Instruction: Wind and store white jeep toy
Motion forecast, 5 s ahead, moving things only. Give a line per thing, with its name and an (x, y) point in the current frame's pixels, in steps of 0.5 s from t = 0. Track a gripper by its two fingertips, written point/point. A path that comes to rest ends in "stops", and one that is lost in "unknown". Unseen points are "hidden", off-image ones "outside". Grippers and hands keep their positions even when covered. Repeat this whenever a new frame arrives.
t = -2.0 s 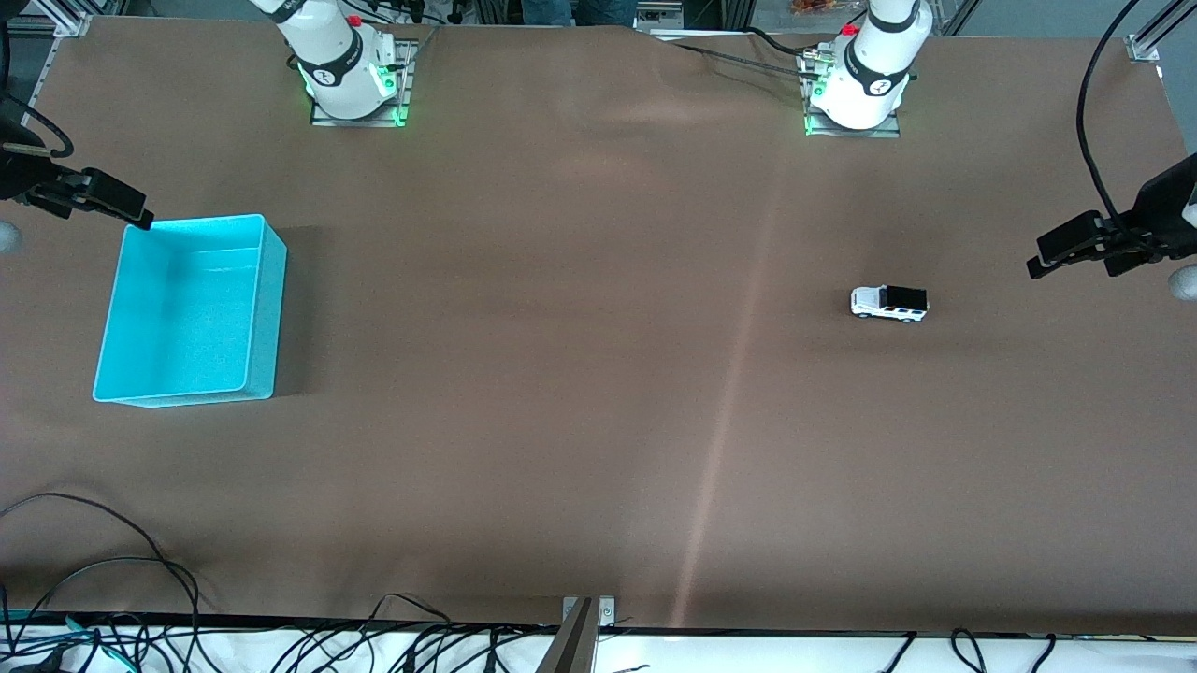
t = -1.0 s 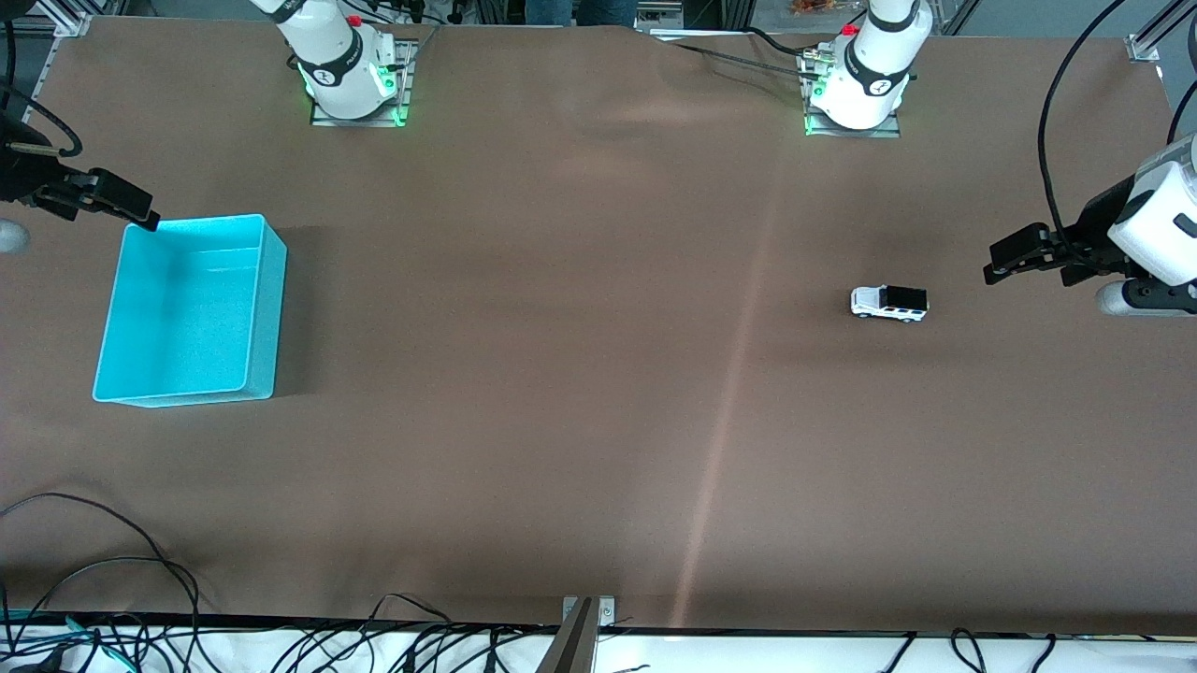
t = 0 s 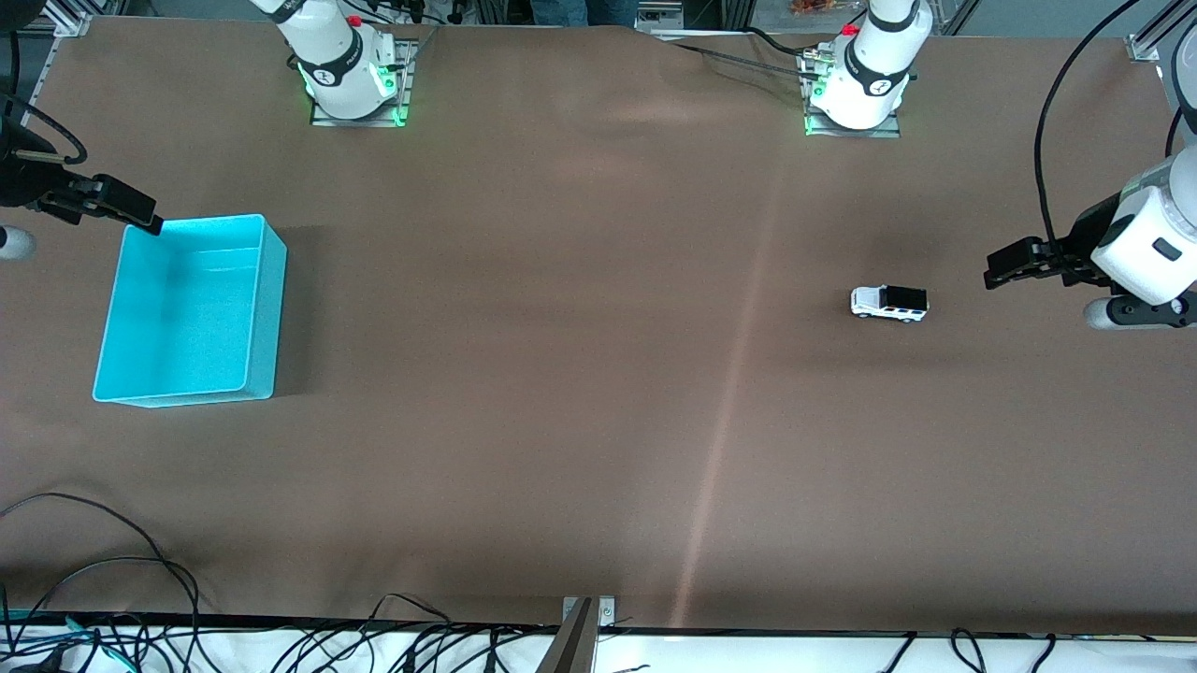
white toy jeep with black roof: (888, 303) (888, 303) (888, 303) (888, 303) (888, 303) (888, 303) (889, 304) (890, 306) (890, 308) (845, 304) (789, 299)
robot's left gripper: (990, 280)/(1062, 277) (970, 279)/(1038, 268) (961, 300)/(1011, 257) (949, 324)/(971, 267) (937, 325)/(940, 270) (922, 321)/(917, 272) (908, 318)/(903, 272) (893, 316)/(893, 278) (895, 316)/(893, 291) (841, 319)/(837, 294) (775, 303)/(772, 279)

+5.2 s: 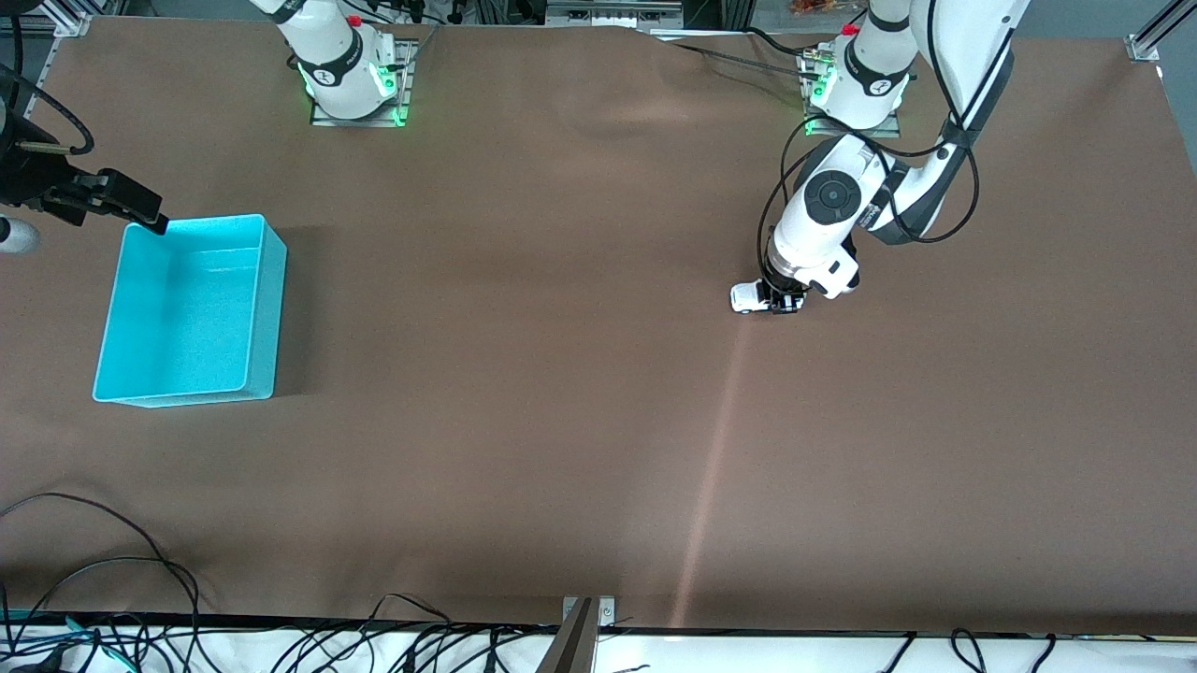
white toy jeep with black roof: (767, 297) (777, 300) (804, 308) (843, 312) (882, 315) (864, 315) (830, 314) (797, 312) (675, 308) (552, 305) (430, 301)
robot's left gripper: (771, 306)/(767, 283) (776, 307)/(771, 284) (809, 318)/(805, 294) (847, 323)/(844, 299) (889, 327)/(887, 303) (905, 336)/(902, 298) (963, 342)/(960, 294) (1012, 352)/(1022, 299) (1051, 364)/(1090, 321) (1066, 355)/(1125, 328) (1046, 348)/(1116, 336)

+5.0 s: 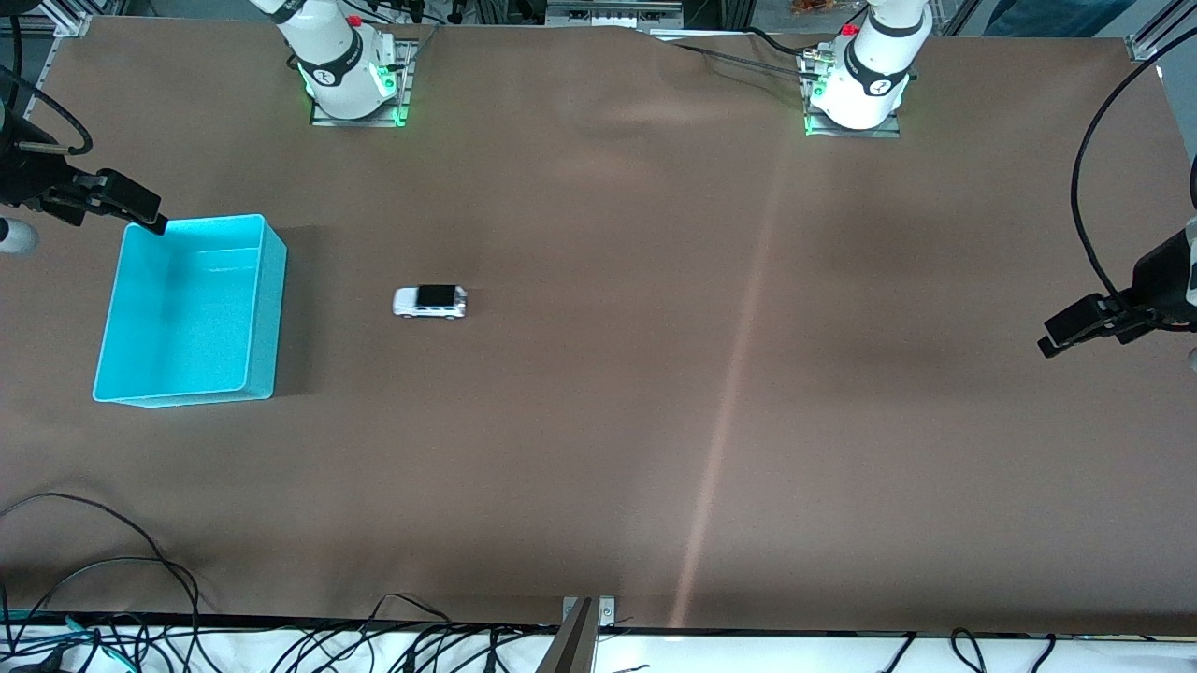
white toy jeep with black roof: (430, 301) (383, 300) (335, 299) (316, 299) stops
robot's left gripper: (1046, 348)/(1116, 336) (1031, 329)/(1100, 317) (1052, 329)/(1120, 314) (1053, 329)/(1121, 314) (1031, 303)/(1096, 287) (1009, 287)/(1075, 274) (1023, 282)/(1091, 269) (1028, 271)/(1099, 259) (1031, 272)/(1102, 260) (1032, 263)/(1108, 263) (1029, 259)/(1106, 261)
robot's right gripper: (85, 219)/(159, 227) (85, 219)/(159, 227) (85, 219)/(159, 227) (85, 219)/(159, 227) (90, 225)/(164, 234) (104, 233)/(176, 243) (121, 241)/(190, 253) (176, 266)/(237, 277) (221, 253)/(277, 257) (235, 247)/(290, 246) (258, 248)/(304, 264)

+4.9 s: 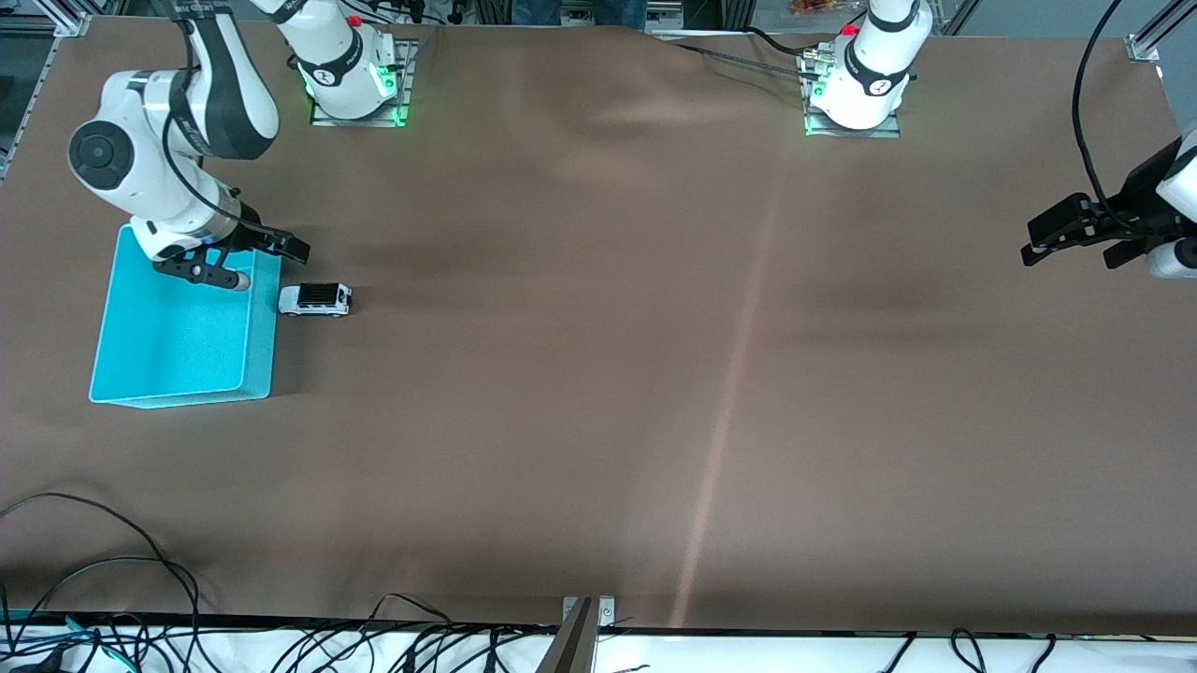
white toy jeep with black roof: (316, 299) (316, 299) (316, 299) (316, 299) (309, 296) (296, 292) (284, 288) (250, 285) (203, 283) (155, 280) (171, 284)
robot's right gripper: (253, 247)/(302, 259) (275, 254)/(306, 287) (301, 268)/(313, 309) (308, 274)/(314, 316) (317, 280)/(323, 319) (290, 276)/(292, 298) (283, 271)/(289, 293) (247, 265)/(265, 282) (159, 256)/(185, 265) (136, 268)/(162, 275) (164, 267)/(189, 272)

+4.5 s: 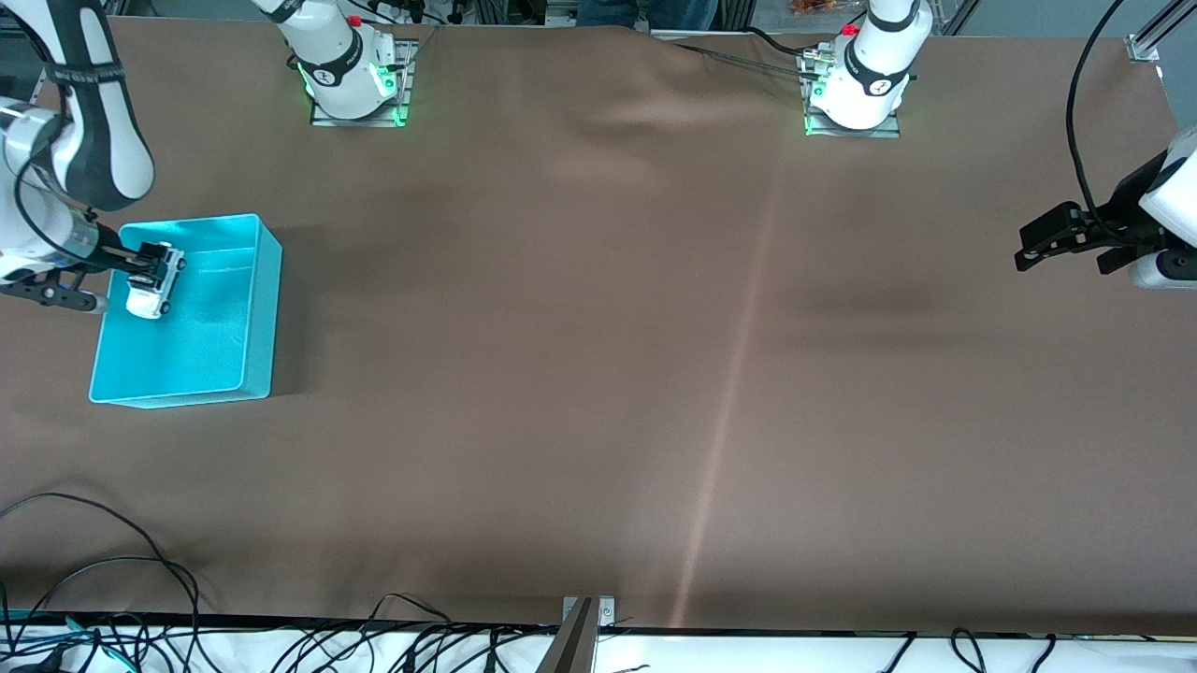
white toy jeep with black roof: (155, 280) (171, 284) (186, 287) (193, 291) stops
robot's right gripper: (136, 268)/(162, 275) (164, 267)/(189, 272) (171, 276)/(195, 282) (175, 277)/(200, 284) (169, 274)/(215, 289) (147, 267)/(196, 283) (126, 266)/(178, 284) (103, 242)/(160, 263) (108, 214)/(166, 232) (119, 191)/(185, 205) (129, 200)/(198, 211)

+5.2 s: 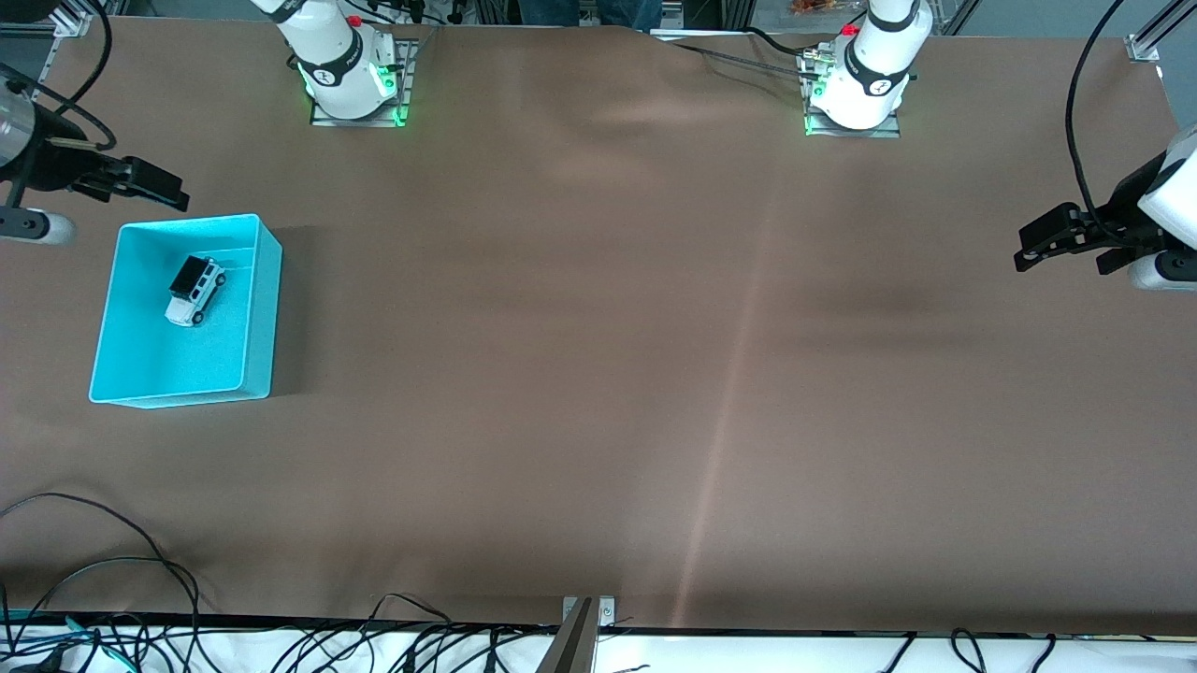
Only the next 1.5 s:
robot's right gripper: (111, 195)/(181, 203) (101, 194)/(172, 194) (98, 220)/(170, 217) (98, 225)/(170, 222)

